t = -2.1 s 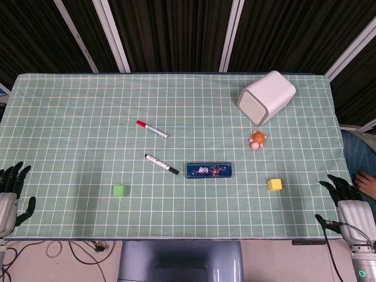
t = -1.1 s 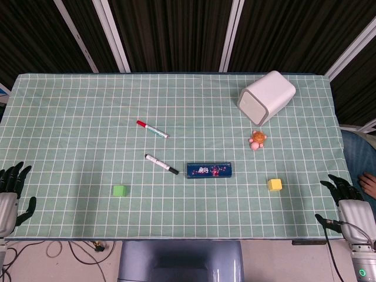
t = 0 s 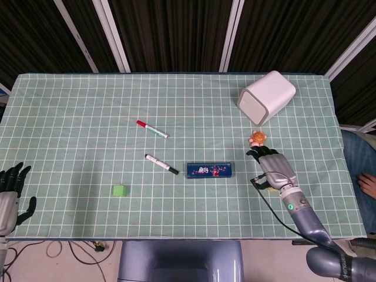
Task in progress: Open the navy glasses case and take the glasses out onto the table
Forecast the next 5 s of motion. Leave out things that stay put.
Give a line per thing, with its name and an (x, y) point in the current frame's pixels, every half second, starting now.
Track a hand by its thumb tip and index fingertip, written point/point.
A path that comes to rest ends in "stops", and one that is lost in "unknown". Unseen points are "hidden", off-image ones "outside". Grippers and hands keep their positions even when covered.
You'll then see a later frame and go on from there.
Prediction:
right robot hand: (252, 181)/(247, 153) (224, 182)/(220, 154) (212, 181)/(207, 153) (205, 180)/(200, 154) (201, 180)/(195, 156) (197, 180)/(191, 158) (195, 180)/(188, 159) (193, 180)/(186, 160) stops

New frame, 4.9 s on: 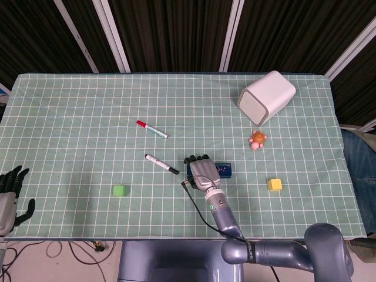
navy glasses case: (209, 171) (212, 175) (211, 173) (210, 167) (210, 167) (210, 167) (210, 167) (210, 167) (206, 165) (200, 162) (193, 161)
thin-framed glasses: hidden (213, 176) (212, 176) (213, 177) (213, 177) (213, 177) (213, 177) (213, 177) (210, 175) (207, 171) (201, 166)
right robot hand: (191, 180)/(184, 162) (191, 177)/(185, 160) (195, 172)/(191, 156) (210, 161)/(206, 139) (227, 169)/(223, 136) (239, 185)/(235, 152) (234, 186)/(232, 154) (230, 183)/(229, 152) (225, 180)/(224, 149) (222, 173)/(220, 142) (216, 163)/(213, 133)

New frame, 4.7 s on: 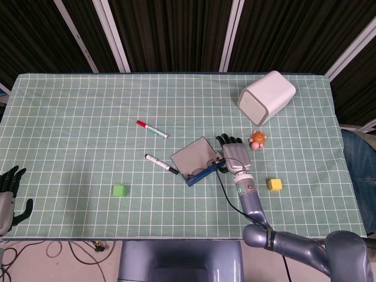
navy glasses case: (197, 161) (190, 160) (184, 160) (180, 161) stops
thin-framed glasses: (204, 169) (199, 164) (195, 161) (191, 160) stops
white marker with black cap: (162, 164) (160, 167) (154, 173) (150, 178) stops
right robot hand: (220, 168)/(217, 137) (213, 160)/(210, 130) (206, 153)/(203, 124) (200, 148)/(197, 119) (202, 150)/(197, 119) (217, 165)/(209, 133) (228, 187)/(215, 157) (217, 198)/(204, 169) (211, 202)/(196, 174) (207, 204)/(191, 176) (207, 203)/(192, 177)

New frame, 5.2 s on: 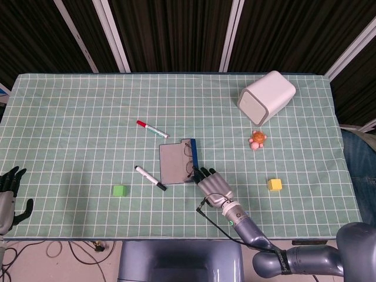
navy glasses case: (179, 162) (180, 165) (185, 168) (190, 168) (194, 168) (197, 168) stops
thin-framed glasses: (190, 160) (191, 160) (193, 159) (194, 158) (195, 158) stops
right robot hand: (207, 202)/(193, 177) (211, 197)/(199, 176) (218, 193)/(206, 171) (223, 186)/(211, 165) (226, 181)/(215, 160) (226, 177)/(216, 155) (224, 173)/(214, 152) (222, 173)/(212, 148) (218, 169)/(207, 141) (204, 159)/(196, 141) (195, 159)/(188, 144)

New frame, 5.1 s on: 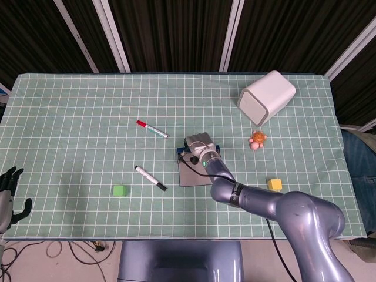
navy glasses case: (199, 166) (199, 166) (199, 166) (199, 166) (199, 166) (199, 166) (200, 164) (201, 162) (201, 159) (202, 157) (204, 154)
thin-framed glasses: (197, 156) (197, 156) (197, 156) (197, 156) (197, 156) (197, 155) (198, 154) (199, 151) (199, 151) (202, 158) (207, 182)
right robot hand: (192, 159)/(186, 145) (193, 156)/(187, 144) (194, 155)/(189, 144) (195, 154)/(191, 144) (196, 154)/(191, 145) (196, 154)/(191, 144) (197, 152)/(192, 143) (199, 150)/(194, 140) (199, 148)/(195, 138) (201, 148)/(197, 136) (203, 146)/(200, 133)

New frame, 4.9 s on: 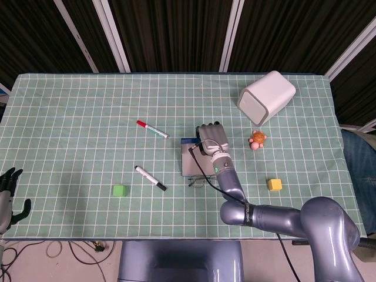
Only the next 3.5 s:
navy glasses case: (203, 157) (207, 147) (234, 145) (255, 146) (265, 157) (264, 160) stops
left robot hand: (28, 200)/(22, 170) (28, 200)/(22, 170) (28, 200)/(21, 170) (27, 199)/(21, 170) (27, 200)/(21, 170) (28, 199)/(22, 169) (30, 197)/(24, 166) (35, 194)/(31, 162)
right robot hand: (201, 148)/(198, 136) (209, 139)/(205, 126) (236, 136)/(232, 123) (258, 137)/(253, 125) (267, 149)/(261, 129) (273, 149)/(268, 122) (288, 157)/(289, 123) (309, 193)/(314, 161)

